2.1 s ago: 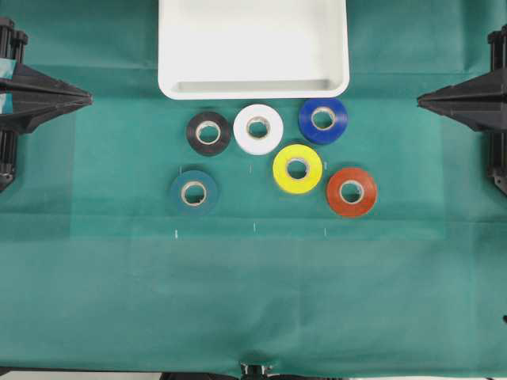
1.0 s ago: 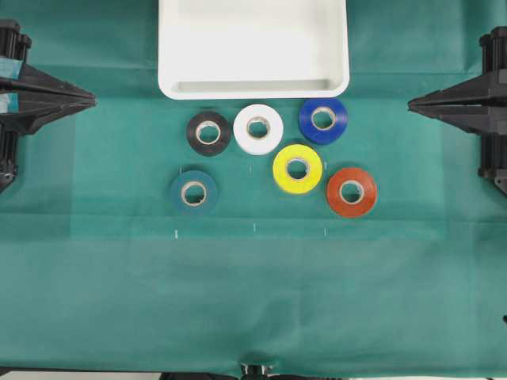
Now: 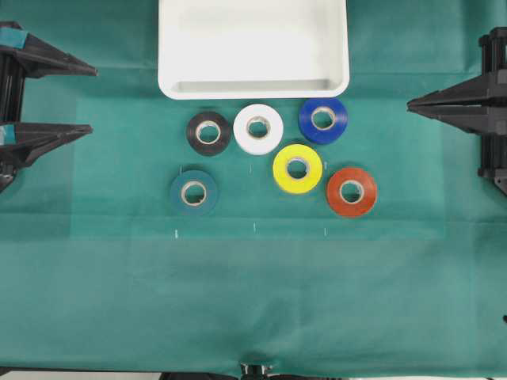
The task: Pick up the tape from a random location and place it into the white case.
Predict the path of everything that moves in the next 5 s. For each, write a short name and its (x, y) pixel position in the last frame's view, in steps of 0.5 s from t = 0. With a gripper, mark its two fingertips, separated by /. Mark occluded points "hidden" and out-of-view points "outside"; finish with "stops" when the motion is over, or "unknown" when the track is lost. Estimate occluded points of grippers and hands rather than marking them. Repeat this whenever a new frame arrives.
robot's left gripper: (100, 71)/(92, 142) (100, 102)/(84, 175) (105, 102)/(88, 175) (162, 112)/(149, 185) (172, 115)/(159, 187) (174, 130)/(160, 199) (171, 139)/(158, 205) (175, 140)/(162, 206) (176, 141)/(164, 207) (180, 158)/(167, 220) (192, 176)/(180, 231)

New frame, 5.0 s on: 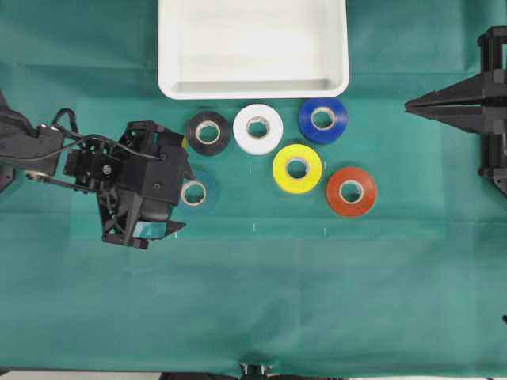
teal tape roll: (194, 193) (194, 193) (194, 193) (194, 193) (194, 193) (193, 192) (192, 192) (190, 191) (188, 184) (183, 177) (176, 170)
robot's left gripper: (192, 176)/(180, 231) (191, 179)/(179, 232) (196, 182)/(185, 233) (195, 185)/(184, 235) (194, 186)/(184, 234) (189, 202)/(186, 215) (190, 203)/(188, 215) (190, 203)/(187, 215) (188, 199)/(185, 213) (177, 187)/(173, 203) (169, 179)/(165, 196)

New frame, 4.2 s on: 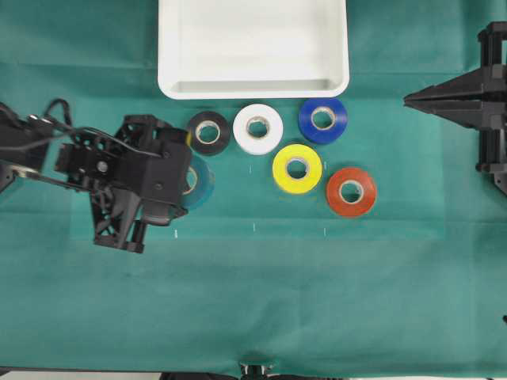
teal tape roll: (187, 180) (180, 174) (173, 167) (168, 161) (169, 154) (153, 67) (137, 10) (155, 0) hidden hidden hidden
robot's left gripper: (186, 195)/(182, 210) (171, 182)/(167, 199) (169, 179)/(165, 196) (169, 178)/(165, 195) (171, 172)/(167, 189) (164, 88)/(164, 104) (148, 12)/(152, 28) (157, 14)/(161, 29) outside/(223, 11) outside/(256, 0) outside/(256, 2)

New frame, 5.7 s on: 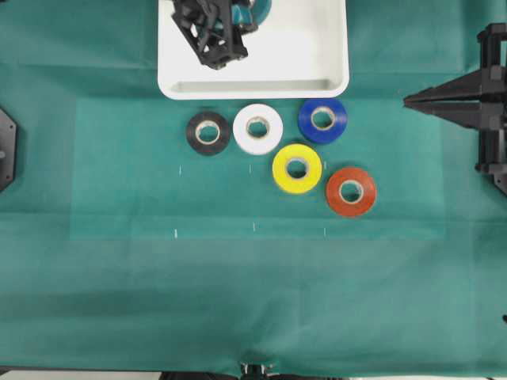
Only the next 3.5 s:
teal tape roll: (246, 4) (246, 24) (244, 26) (242, 29) stops
robot's left gripper: (252, 14)/(255, 28) (252, 33)/(255, 45) (249, 41)/(252, 52) (249, 41)/(253, 52) (244, 26)/(257, 71) (243, 23)/(256, 69) (240, 2)/(254, 53) outside/(244, 46)

